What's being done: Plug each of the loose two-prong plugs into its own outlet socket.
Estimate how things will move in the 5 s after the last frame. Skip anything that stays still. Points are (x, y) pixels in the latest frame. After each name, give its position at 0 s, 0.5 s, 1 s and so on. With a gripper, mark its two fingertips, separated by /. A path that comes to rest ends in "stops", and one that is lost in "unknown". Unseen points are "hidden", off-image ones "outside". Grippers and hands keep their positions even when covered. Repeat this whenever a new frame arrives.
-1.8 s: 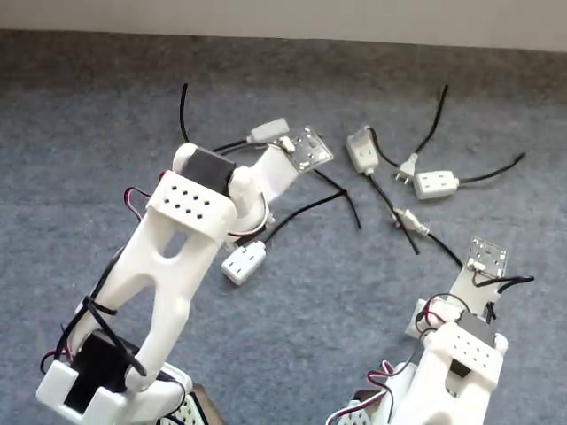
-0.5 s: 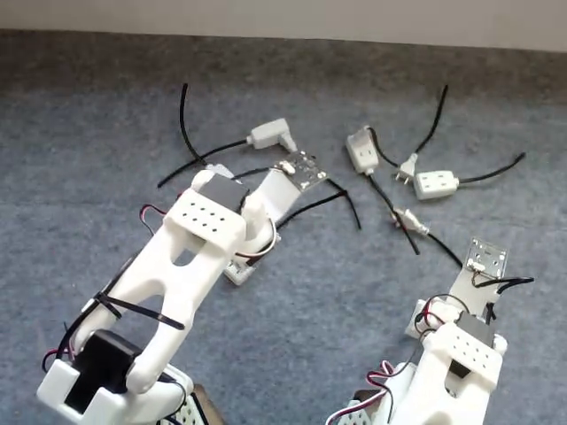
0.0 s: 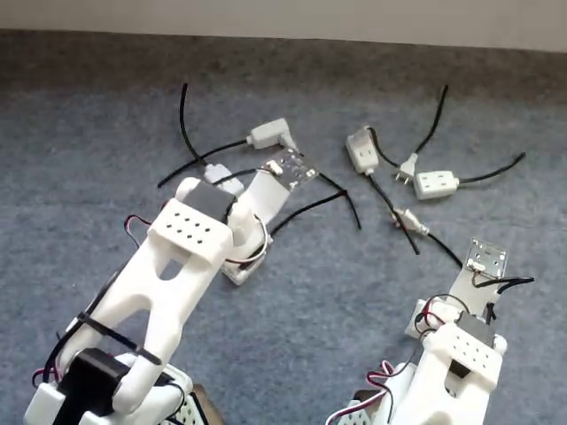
white outlet socket with black cord: (244, 263) (244, 263) (249, 269) (254, 275) (256, 277) (256, 274) (257, 274) (252, 271) (247, 269) stops
left gripper: (231, 260)/(245, 270) (231, 264)/(245, 274) (237, 268)/(251, 277) (243, 271)/(258, 281) (246, 272)/(262, 282) (246, 269)/(262, 279) (248, 267)/(265, 276) (241, 268)/(260, 279) (234, 269)/(256, 282) (227, 270)/(252, 285) (229, 267)/(254, 280)

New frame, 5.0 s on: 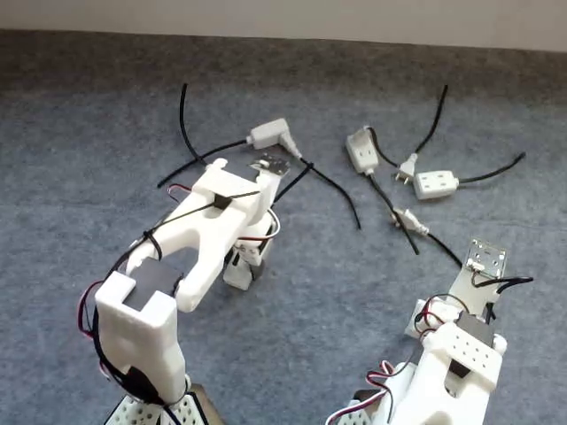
white outlet socket with black cord: (244, 267) (239, 189) hidden hidden (219, 104) (224, 106) hidden hidden hidden (238, 106) (238, 106)
white two-prong plug with black cord: hidden hidden hidden hidden (215, 96) (215, 104) (222, 104) (228, 105) (235, 105) (253, 112) (260, 112)
white outlet socket with black cord: hidden hidden (223, 183) (223, 183) (223, 183) (223, 183) (220, 185) (217, 187) (214, 189) (228, 261) (225, 284)
left gripper: (229, 267)/(254, 280) (223, 195)/(251, 201) (200, 104)/(227, 107) (195, 129)/(221, 134) (177, 118)/(210, 120) (179, 141)/(209, 133) (186, 157)/(216, 154) (193, 174)/(223, 175) (199, 190)/(230, 196) (216, 259)/(242, 273) (213, 282)/(237, 299)

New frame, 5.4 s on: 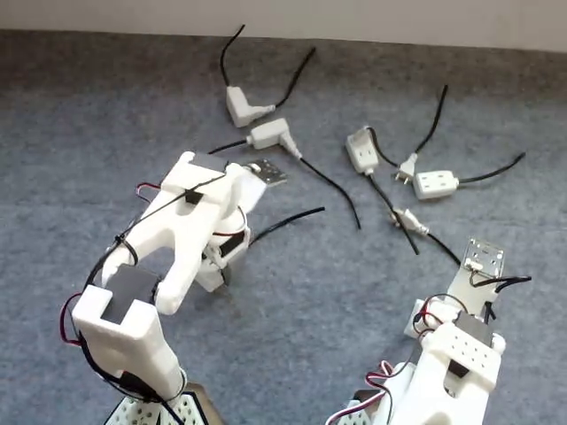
white outlet socket with black cord: (215, 270) (222, 280) (222, 279) (221, 281) (229, 289) (227, 281) (227, 278) (228, 276) (223, 271) (218, 266) (215, 264)
left gripper: (203, 269)/(228, 285) (208, 268)/(250, 300) (200, 276)/(211, 284) (210, 269)/(238, 293) (214, 279)/(252, 311) (237, 305)/(276, 341) (227, 293)/(252, 316) (216, 280)/(228, 290) (204, 268)/(213, 275) (192, 257)/(200, 263) (196, 264)/(205, 270)

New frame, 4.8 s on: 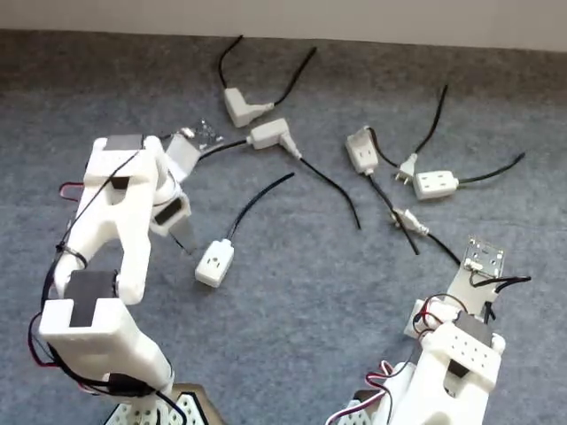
white outlet socket with black cord: (214, 263) (215, 265) (224, 268) (234, 271) (238, 272) (235, 272) (241, 275) (265, 279) (286, 276) (291, 275) (291, 275)
left gripper: (184, 251)/(192, 256) (215, 285)/(223, 291) (224, 284)/(244, 298) (229, 275)/(261, 298) (220, 272)/(250, 293) (199, 277)/(207, 284) (218, 281)/(233, 291) (254, 285)/(285, 300) (281, 270)/(322, 284) (291, 250)/(334, 270) (279, 282)/(308, 309)

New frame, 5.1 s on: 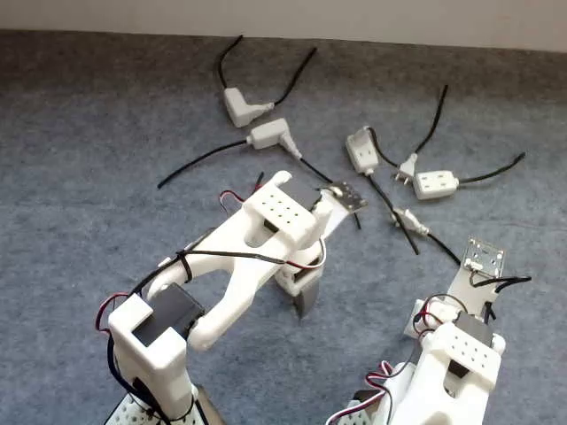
white outlet socket with black cord: (291, 275) (294, 274) (295, 274) (304, 266) (319, 249) (335, 232) (339, 228) (339, 228) (339, 228) hidden hidden
left gripper: (276, 290)/(301, 319) (290, 274)/(326, 287) (279, 267)/(306, 285) (293, 268)/(319, 283) (311, 257)/(338, 269) (308, 223)/(336, 236) (251, 208)/(292, 220) (200, 202)/(249, 203) (175, 195)/(224, 183) (172, 194)/(220, 180) (166, 192)/(214, 175)
right gripper: (427, 325)/(441, 330) (427, 325)/(441, 330) (427, 325)/(441, 330) (427, 325)/(441, 330) (427, 325)/(441, 330) (427, 325)/(441, 330) (417, 304)/(436, 305) (378, 278)/(402, 266) (334, 259)/(359, 234) (332, 245)/(357, 228) (314, 220)/(346, 217)

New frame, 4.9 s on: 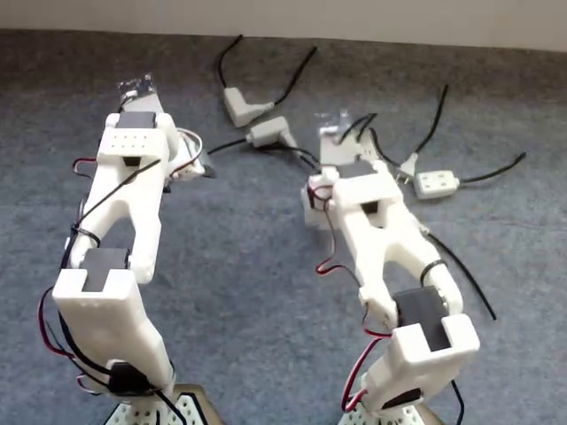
white two-prong plug with black cord: (409, 221) (409, 221) (409, 221) (409, 221) (409, 221) (408, 221) (399, 205) (346, 180) (291, 212) (339, 296) (364, 316)
left gripper: (167, 192)/(216, 176) (159, 192)/(207, 173) (152, 191)/(198, 169) (152, 190)/(198, 168) (152, 189)/(198, 167) (153, 189)/(199, 166) (154, 189)/(199, 166) (154, 189)/(199, 166) (149, 189)/(194, 166) stops
right gripper: (321, 225)/(353, 220) (289, 200)/(320, 205) (257, 174)/(288, 189) (345, 161)/(378, 151) (406, 209)/(428, 190) (413, 234)/(426, 219) (401, 223)/(414, 209) (344, 197)/(359, 191) (287, 225)/(304, 218) (340, 316)/(354, 303) (365, 334)/(378, 320)

